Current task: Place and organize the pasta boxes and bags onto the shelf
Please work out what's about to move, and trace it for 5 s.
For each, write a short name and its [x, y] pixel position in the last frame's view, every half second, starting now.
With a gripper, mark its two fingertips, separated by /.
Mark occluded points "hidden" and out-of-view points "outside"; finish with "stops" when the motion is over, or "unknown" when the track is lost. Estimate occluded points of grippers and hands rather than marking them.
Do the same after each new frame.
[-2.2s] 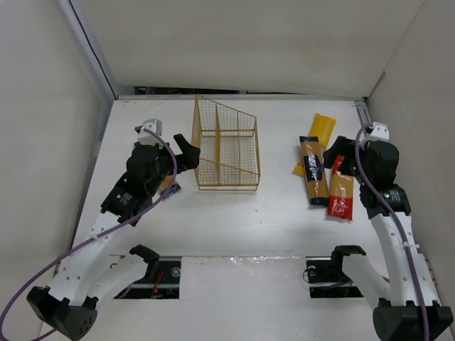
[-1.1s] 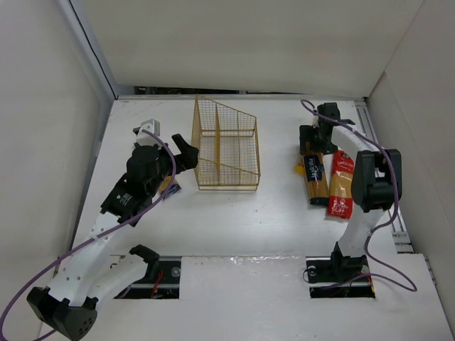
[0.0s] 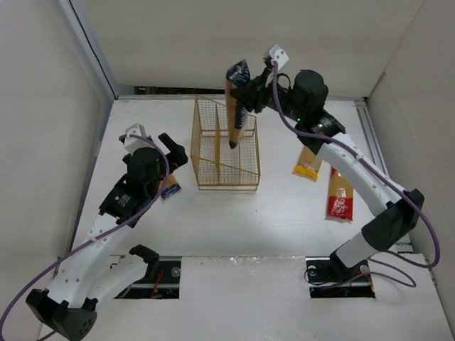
dark blue spaghetti bag: [237, 104] [206, 102] [202, 116] stops
dark blue spaghetti bag: [158, 168] [158, 168] [158, 168] [158, 168] [158, 168] [158, 168] [158, 168] [157, 168] [150, 150] [155, 106] [192, 97]
robot's left gripper: [158, 160]/[182, 147] [154, 160]/[177, 146] [155, 163]/[178, 148] [155, 162]/[177, 146] [135, 164]/[154, 145] [135, 162]/[152, 145] [141, 168]/[160, 154] [149, 159]/[153, 157] [138, 141]/[142, 138] [135, 85]/[141, 84] [193, 88]/[197, 92]
robot's right gripper: [232, 90]/[238, 85] [199, 90]/[204, 86] [195, 104]/[199, 100] [192, 93]/[210, 79] [216, 96]/[238, 81] [242, 110]/[265, 100] [245, 109]/[268, 99] [245, 108]/[269, 100] [252, 118]/[275, 109] [261, 127]/[284, 116] [265, 128]/[290, 116]

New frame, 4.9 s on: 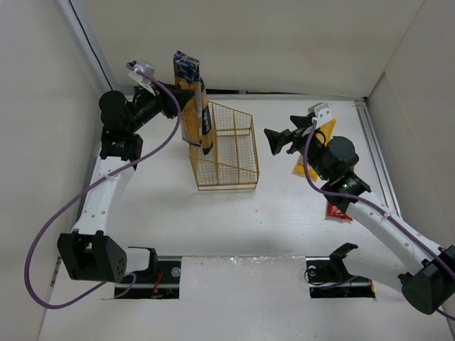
dark blue spaghetti bag: [188, 98] [206, 95] [208, 113] [206, 131] [207, 136] [209, 148] [208, 145] [206, 139] stops
robot's left gripper: [188, 87]/[192, 90] [207, 84]/[210, 90] [208, 103]/[208, 108] [207, 123]/[207, 127] [210, 123]/[209, 127] [210, 124]/[207, 128] [168, 42]/[183, 48] [116, 125]/[141, 109] [124, 149]/[145, 130] stops
robot's right gripper: [265, 128]/[289, 116] [265, 129]/[289, 116] [269, 132]/[292, 118] [271, 134]/[295, 120] [270, 135]/[294, 121] [272, 136]/[296, 125] [289, 131]/[316, 132] [307, 118]/[330, 125] [307, 129]/[328, 135] [316, 135]/[337, 140] [324, 135]/[328, 136]

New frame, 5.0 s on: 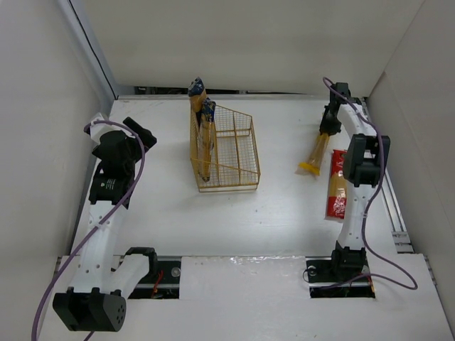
yellow spaghetti bag: [321, 144] [299, 126] [245, 83] [221, 105] [221, 120] stops
red spaghetti bag: [341, 185] [341, 185] [341, 185] [341, 185] [341, 185] [341, 185] [341, 185] [341, 183] [334, 173] [280, 126] [227, 122]
robot's left gripper: [127, 149]/[148, 131] [128, 148]/[149, 130] [136, 150]/[156, 134] [138, 149]/[158, 133] [140, 149]/[159, 134] [139, 148]/[159, 133] [145, 151]/[165, 137] stops
robot's right gripper: [324, 135]/[328, 136] [307, 118]/[313, 118] [242, 69]/[247, 64] [217, 95]/[220, 91] [210, 111]/[222, 94] [280, 83]/[306, 81] [335, 165]/[359, 174] [332, 174]/[350, 180] [335, 167]/[337, 167] [279, 118]/[281, 117] [225, 119]/[226, 117]

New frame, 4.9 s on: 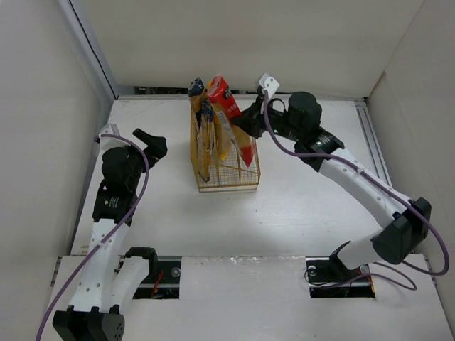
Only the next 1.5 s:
red spaghetti bag: [231, 120] [211, 126] [220, 149] [220, 148]
robot's right gripper: [231, 118]/[233, 116] [211, 126]/[212, 124] [211, 156]/[221, 137] [238, 125]/[260, 112]

